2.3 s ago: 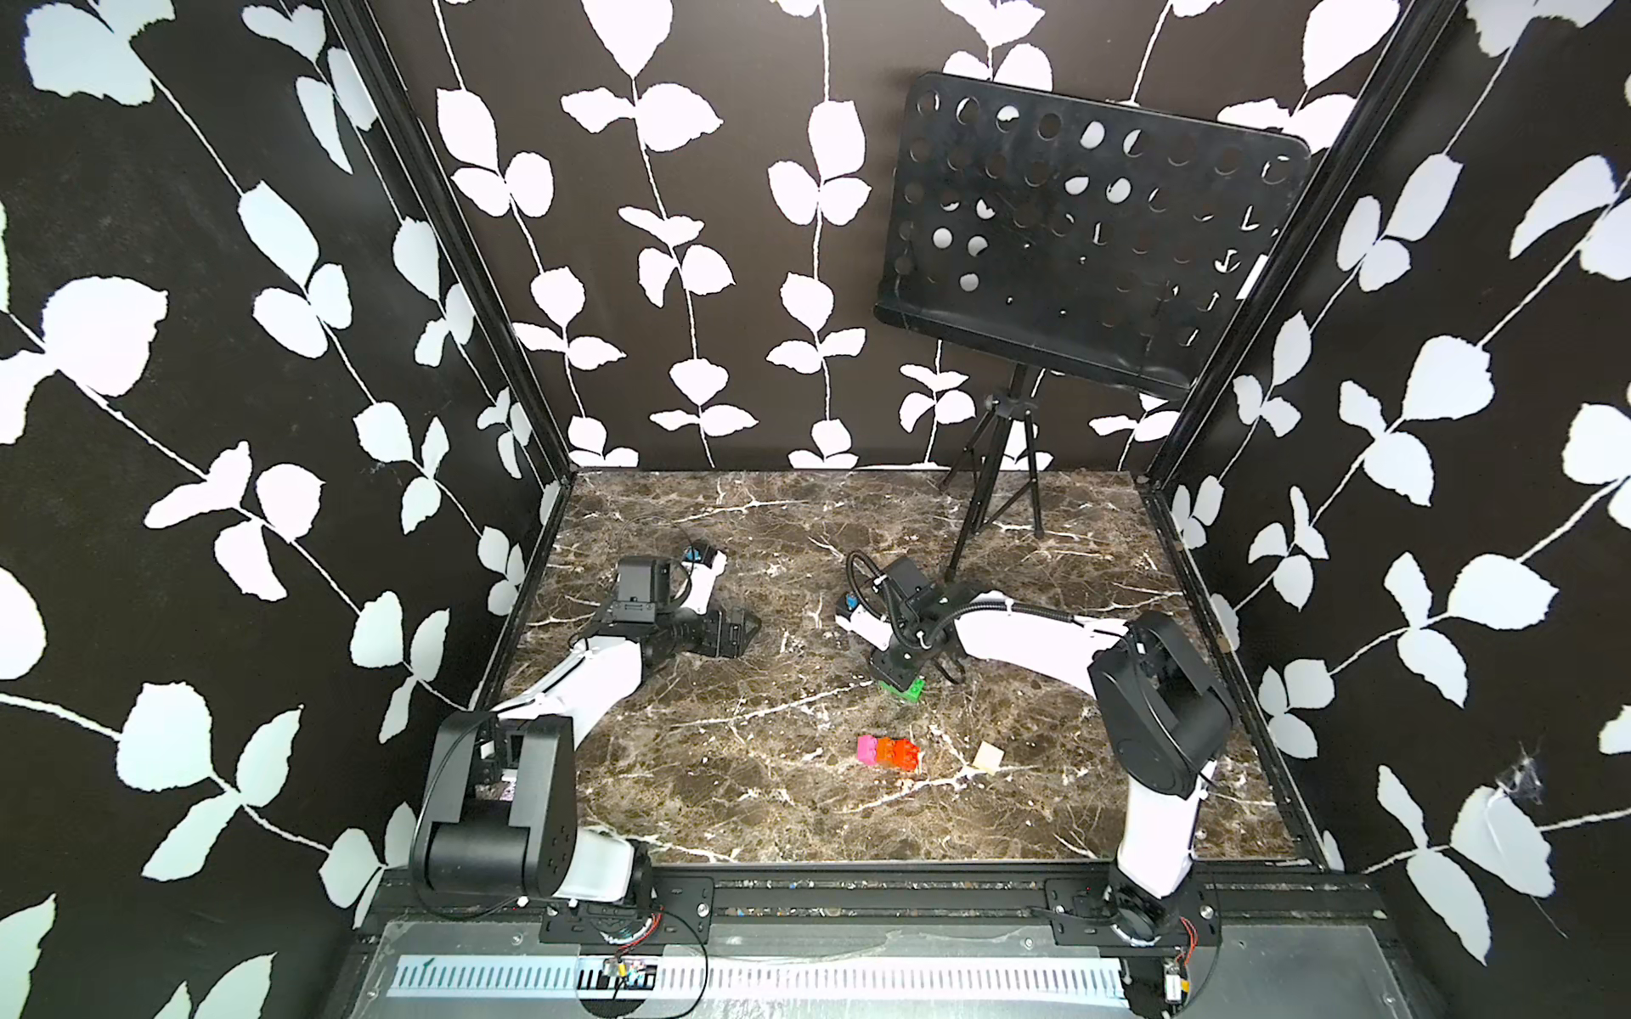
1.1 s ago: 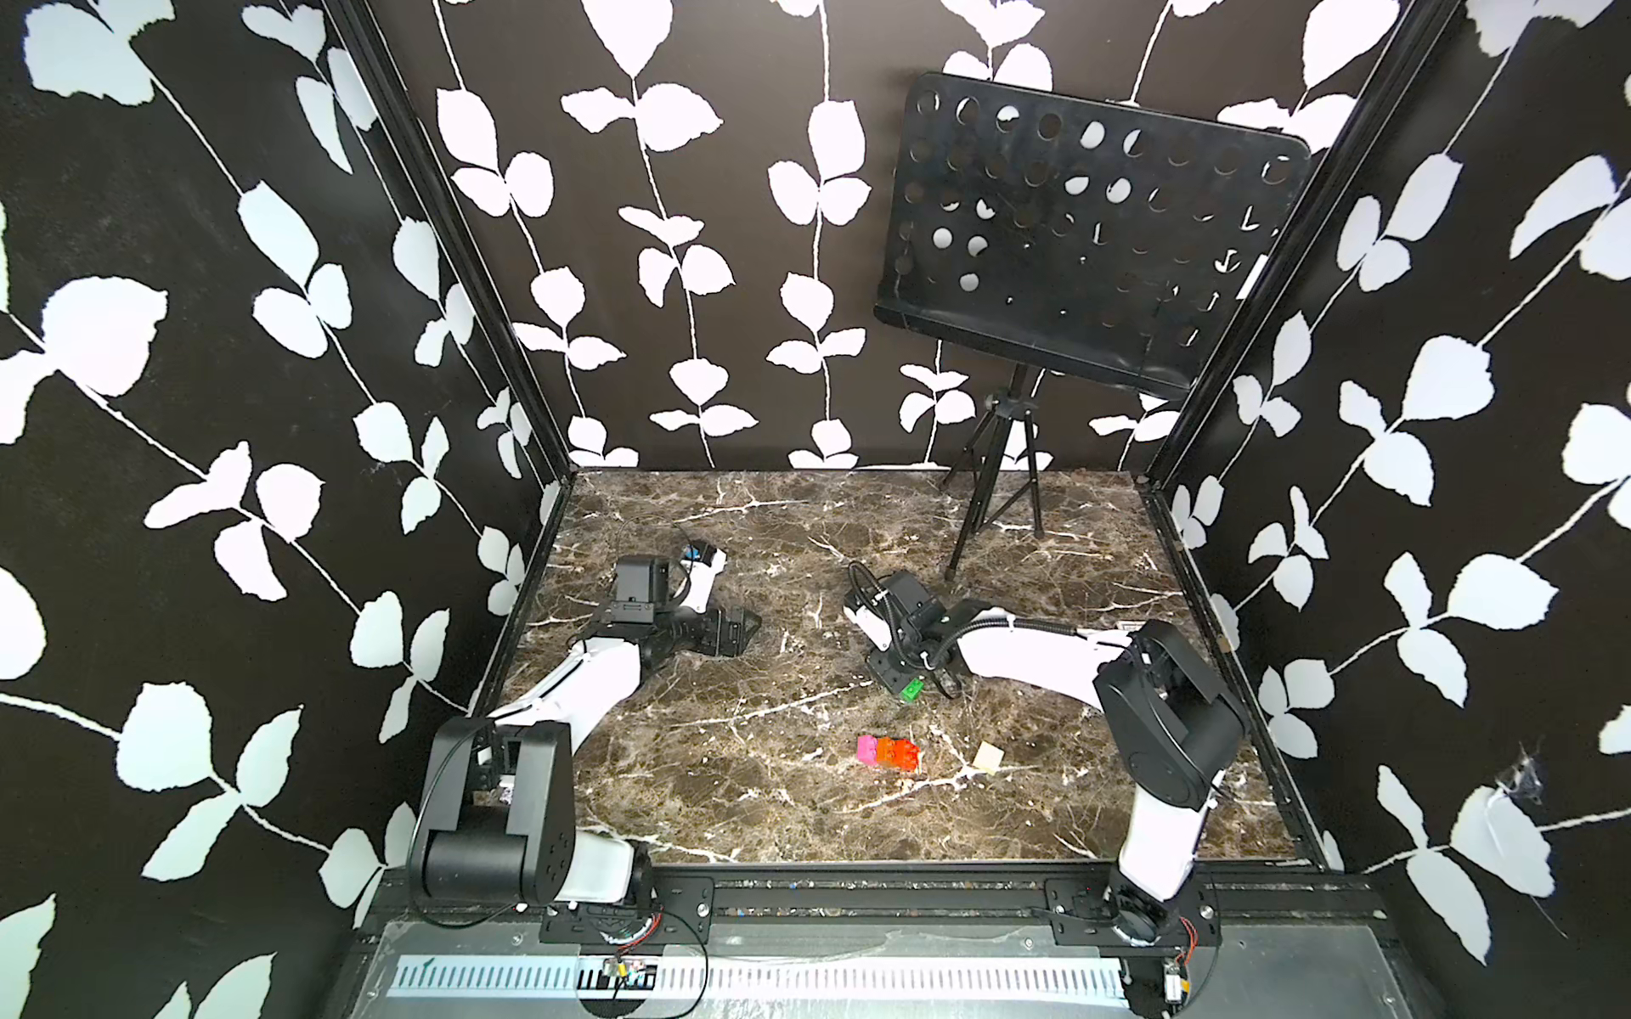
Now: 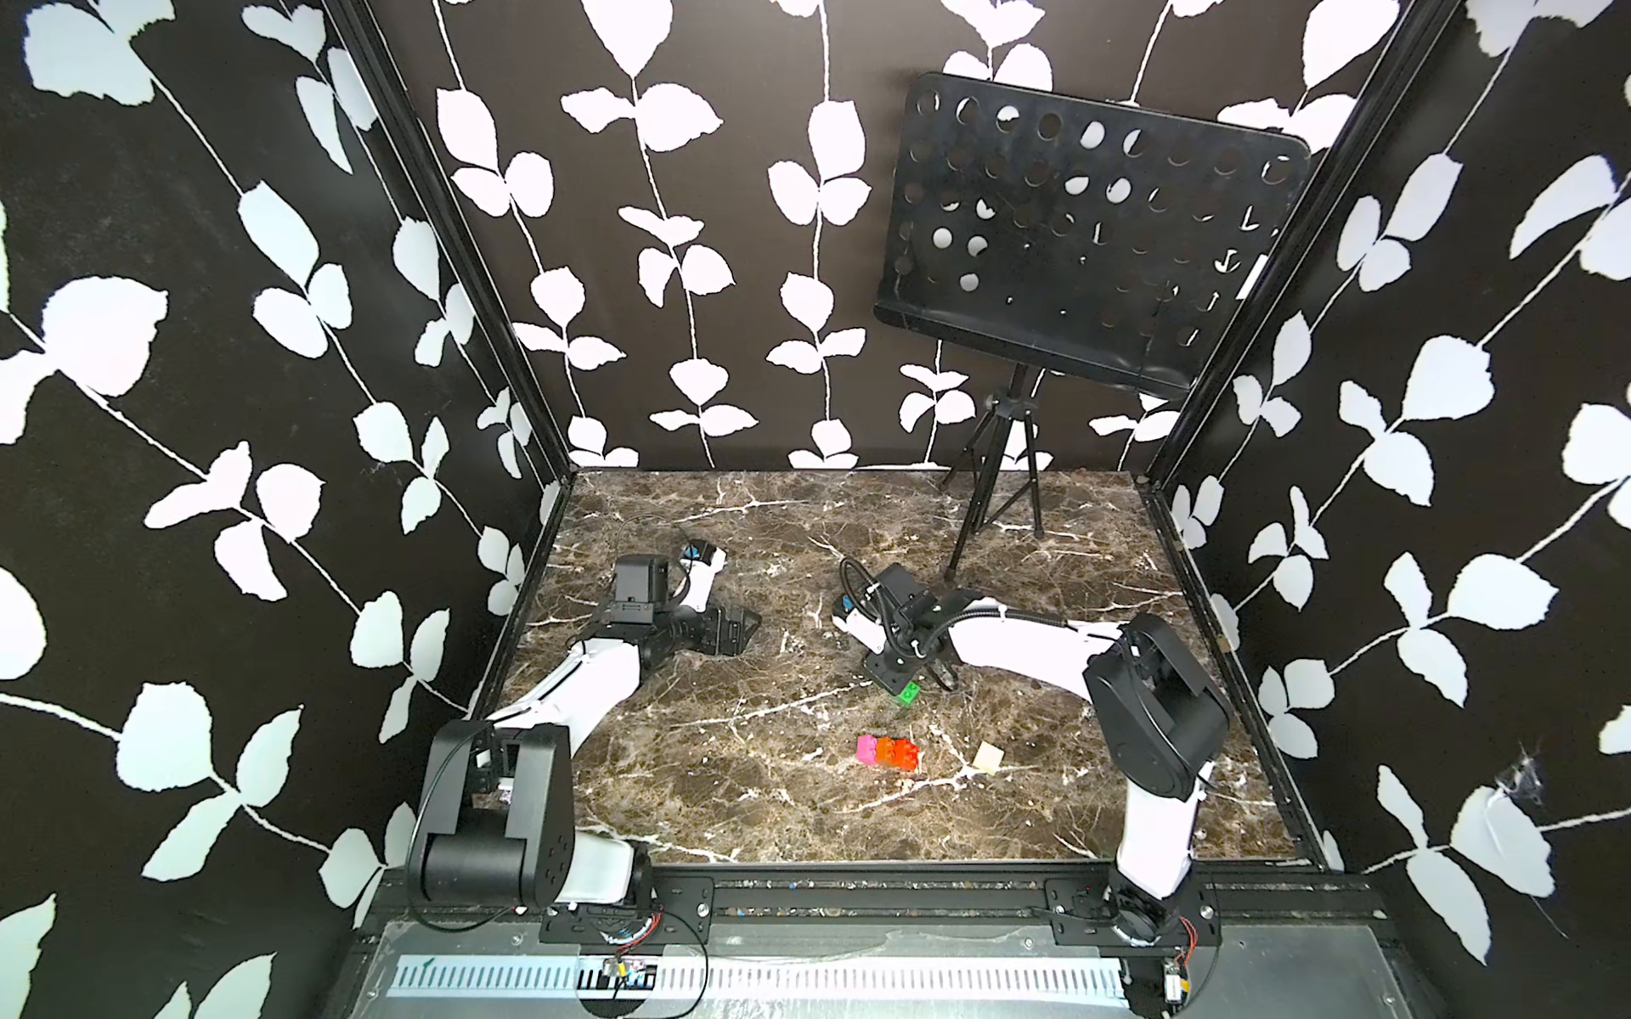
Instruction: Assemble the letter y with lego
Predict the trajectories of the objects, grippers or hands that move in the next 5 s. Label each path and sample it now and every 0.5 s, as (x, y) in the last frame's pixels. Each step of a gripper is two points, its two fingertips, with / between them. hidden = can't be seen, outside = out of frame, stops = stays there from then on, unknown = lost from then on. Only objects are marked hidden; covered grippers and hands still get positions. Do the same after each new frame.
robot's left gripper: (716, 610)/(759, 620) (716, 610)/(759, 620) (730, 613)/(772, 625) (730, 613)/(772, 625) (730, 613)/(772, 625) (734, 613)/(774, 625) (753, 617)/(789, 630) stops
robot's right gripper: (870, 679)/(880, 666) (893, 710)/(904, 680) (959, 718)/(989, 702) (963, 758)/(995, 747) (971, 769)/(992, 761) (968, 734)/(983, 725) (944, 706)/(953, 692) stops

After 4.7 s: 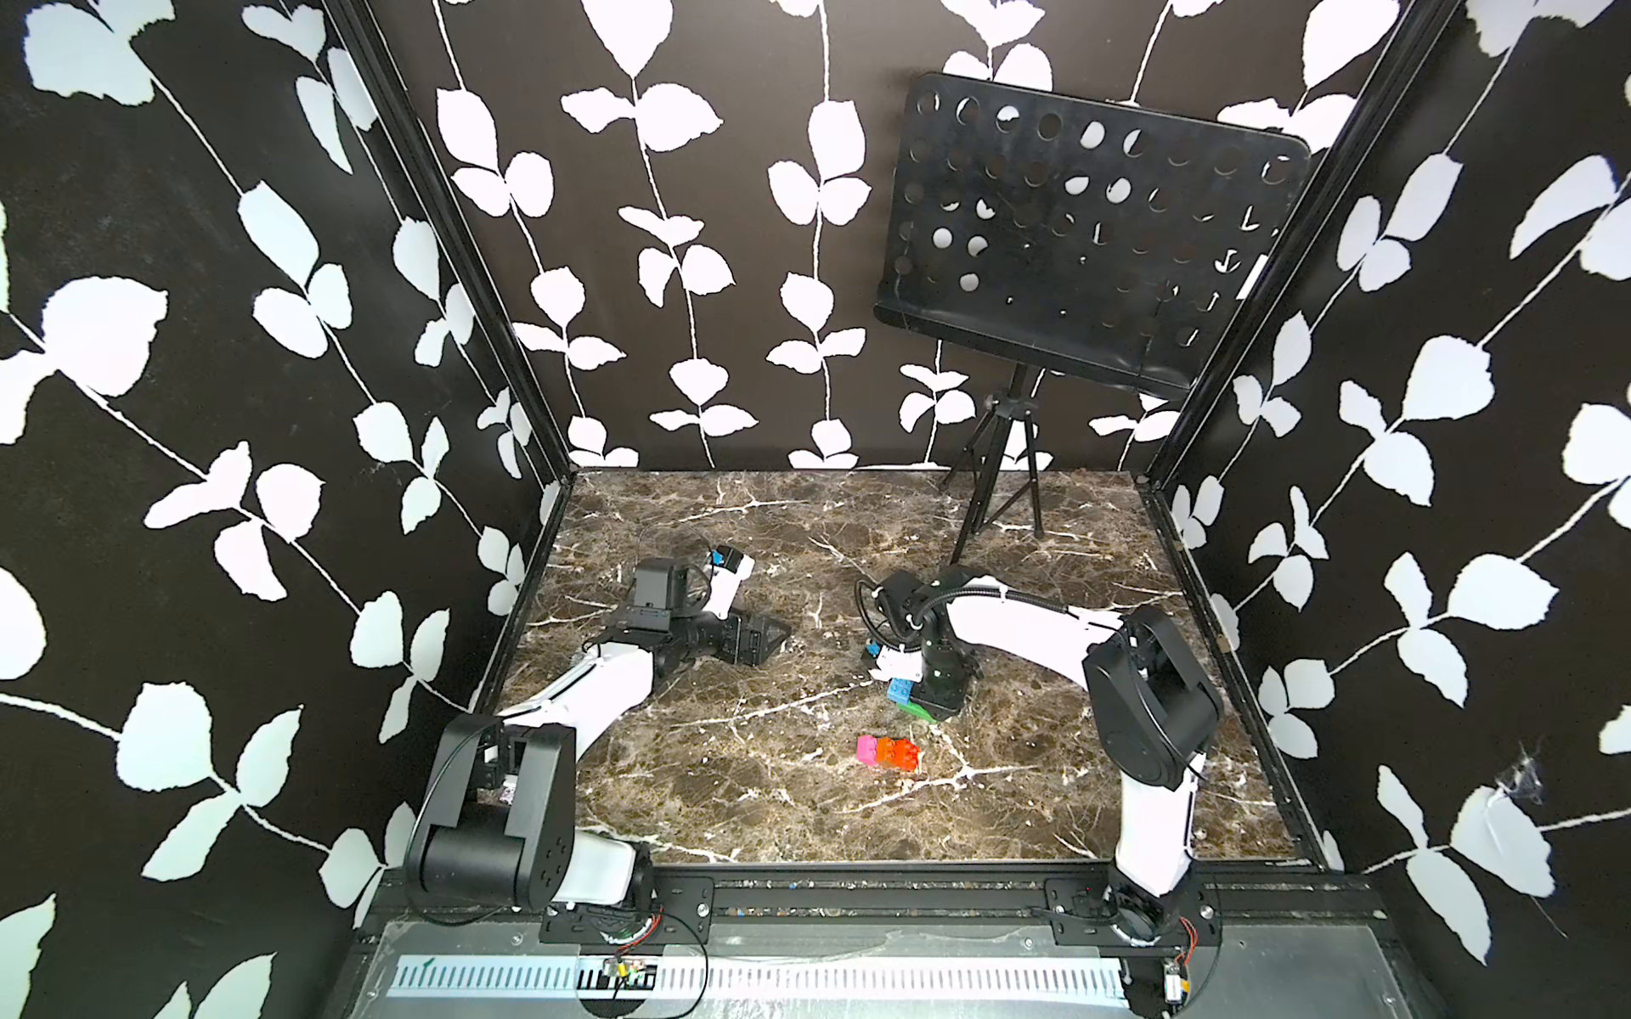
robot's right gripper: (938, 717)/(945, 702) (941, 715)/(948, 700) (942, 715)/(950, 701) (943, 716)/(951, 701) (943, 709)/(952, 695) (987, 692)/(1003, 686) (988, 709)/(1016, 701) (994, 706)/(1011, 702) (969, 695)/(979, 681) (948, 700)/(954, 684) (938, 706)/(943, 691)

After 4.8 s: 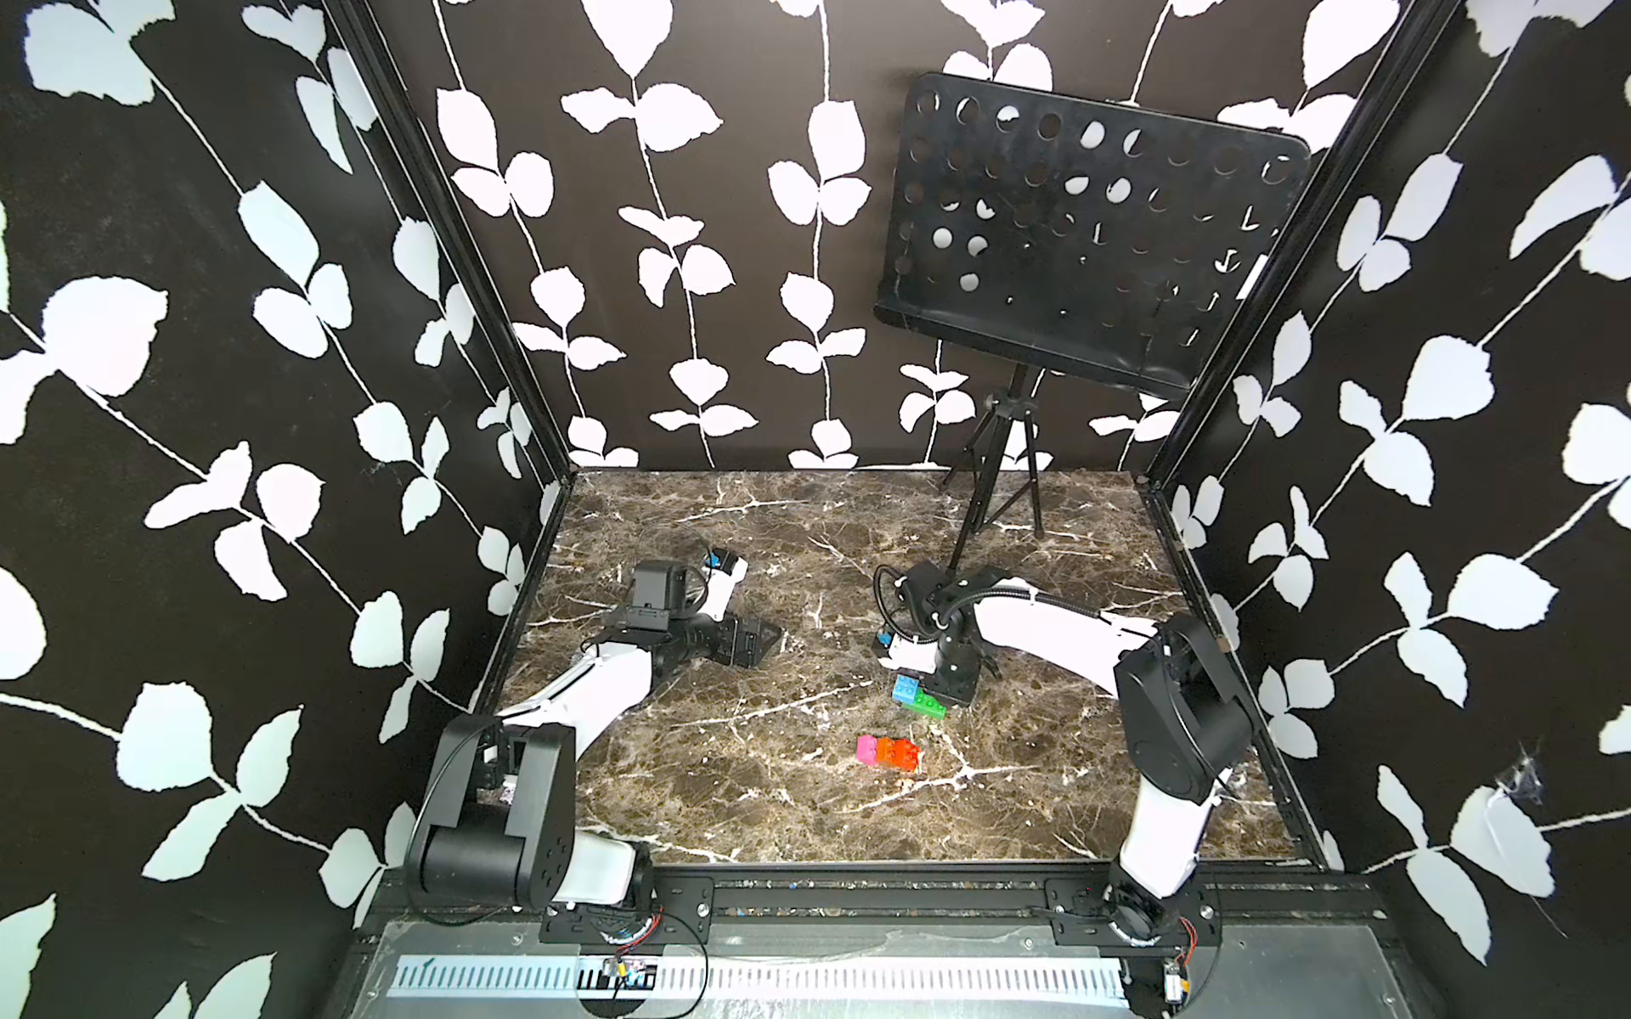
pink, orange and red lego assembly: (887, 752) (887, 752) (887, 752) (887, 752) (887, 752) (885, 753) (864, 753) (849, 750) (849, 749) (850, 746) (856, 738)
robot's left gripper: (738, 619)/(778, 632) (738, 620)/(778, 632) (738, 620)/(778, 632) (740, 621)/(779, 632) (758, 625)/(793, 627) (758, 661)/(793, 656) (758, 665)/(792, 660) (790, 700)/(814, 699) (812, 764)/(836, 762) (814, 771)/(833, 774) (810, 742)/(832, 748)
robot's right gripper: (942, 703)/(947, 688) (941, 712)/(947, 696) (946, 711)/(952, 696) (943, 709)/(957, 684) (922, 692)/(955, 678) (890, 743)/(928, 751) (847, 729)/(882, 740) (851, 699)/(886, 709) (873, 713)/(908, 723) (871, 735)/(904, 748) (857, 736)/(889, 751)

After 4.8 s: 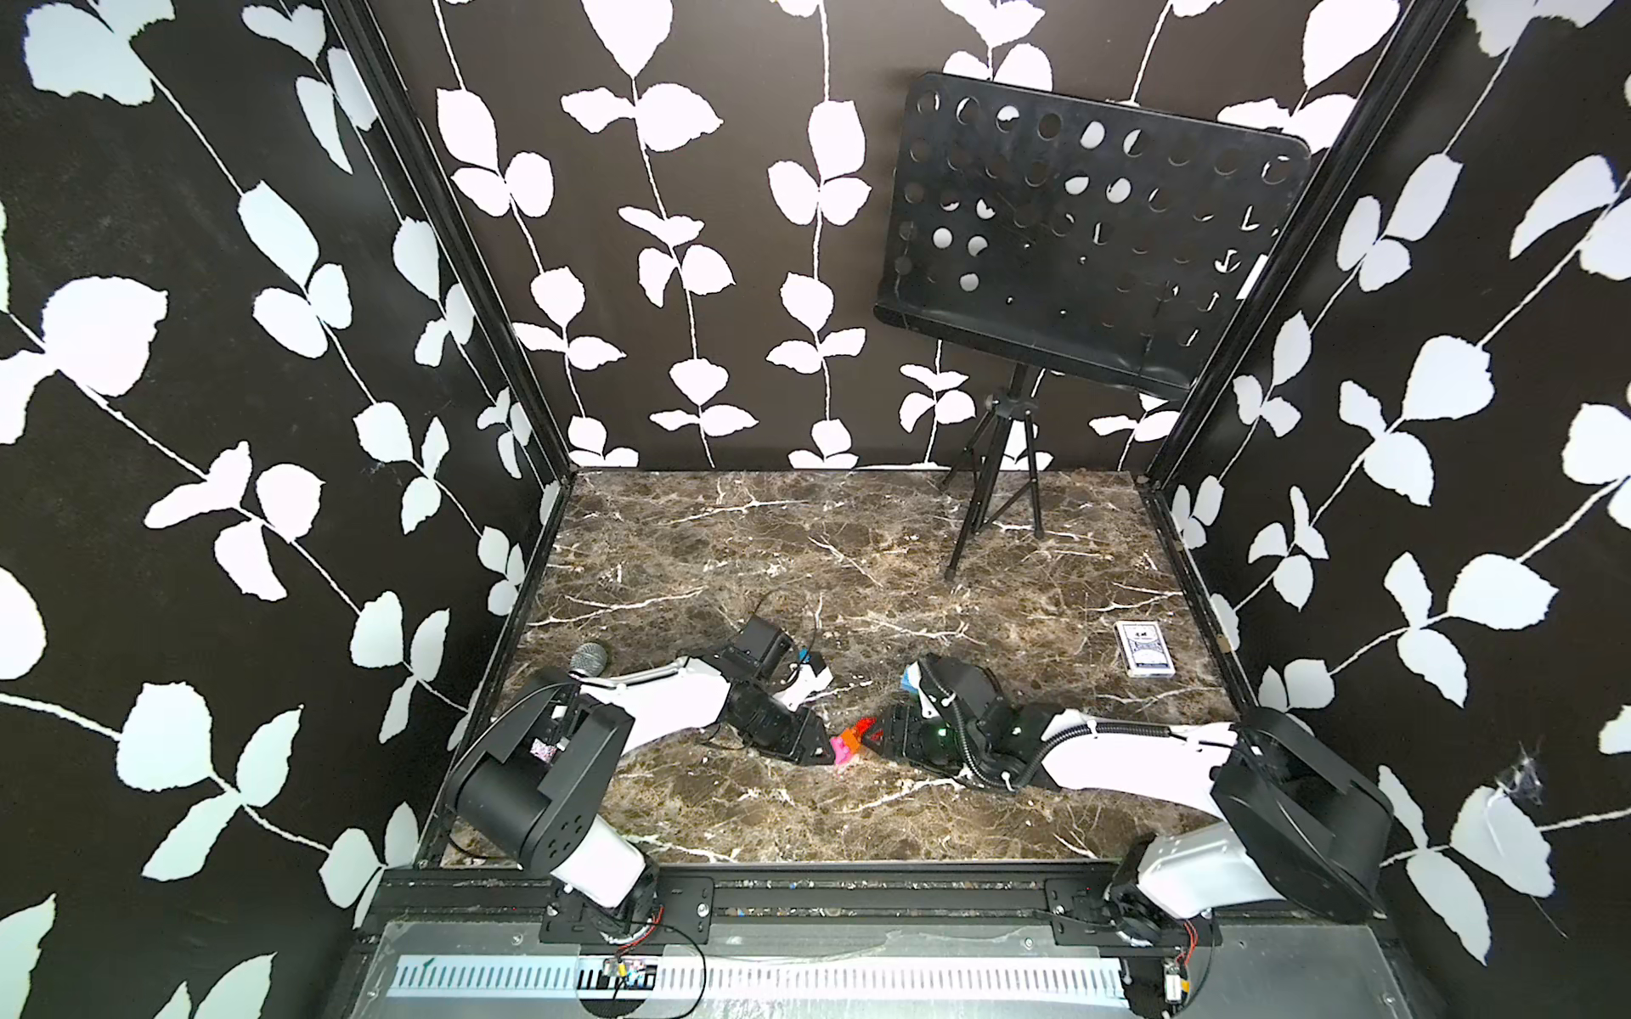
pink, orange and red lego assembly: (854, 739) (861, 735) (865, 732) (866, 733) (880, 747) (891, 757) (894, 757) (894, 759) (884, 755) (880, 751) (877, 742)
robot's left gripper: (811, 753)/(831, 758) (809, 726)/(833, 731) (828, 725)/(849, 725) (827, 734)/(848, 735) (822, 733)/(842, 735) (829, 736)/(852, 739) (852, 749)/(875, 757) (852, 748)/(877, 756) (847, 740)/(869, 745) (850, 738)/(872, 742) (846, 731)/(865, 732)
robot's right gripper: (864, 740)/(896, 754) (854, 728)/(885, 743) (896, 688)/(925, 702) (895, 702)/(925, 716) (880, 702)/(909, 715) (897, 716)/(927, 732) (911, 737)/(943, 755) (906, 743)/(937, 762) stops

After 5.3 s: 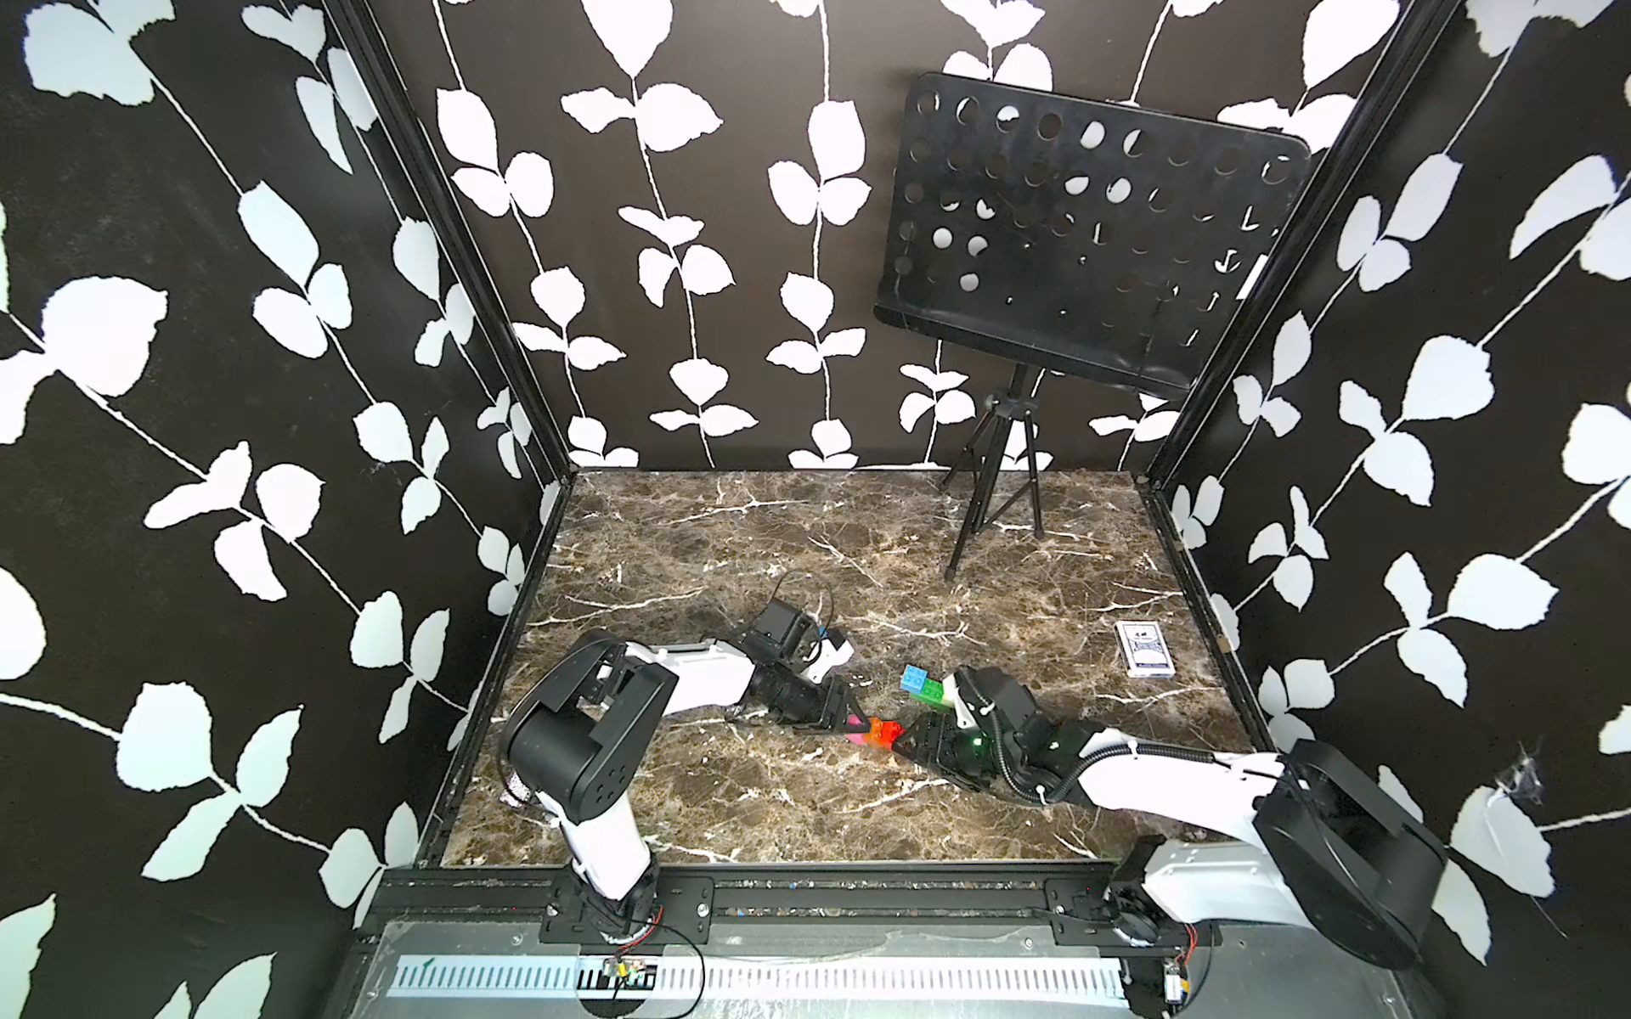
robot's right gripper: (894, 746)/(925, 765) (899, 732)/(928, 751) (891, 723)/(919, 742) (878, 719)/(906, 738) (862, 708)/(886, 727) (858, 704)/(881, 723) (852, 697)/(874, 716) (852, 700)/(875, 719) (898, 667)/(925, 677) (938, 678)/(964, 657) (931, 704)/(946, 676)

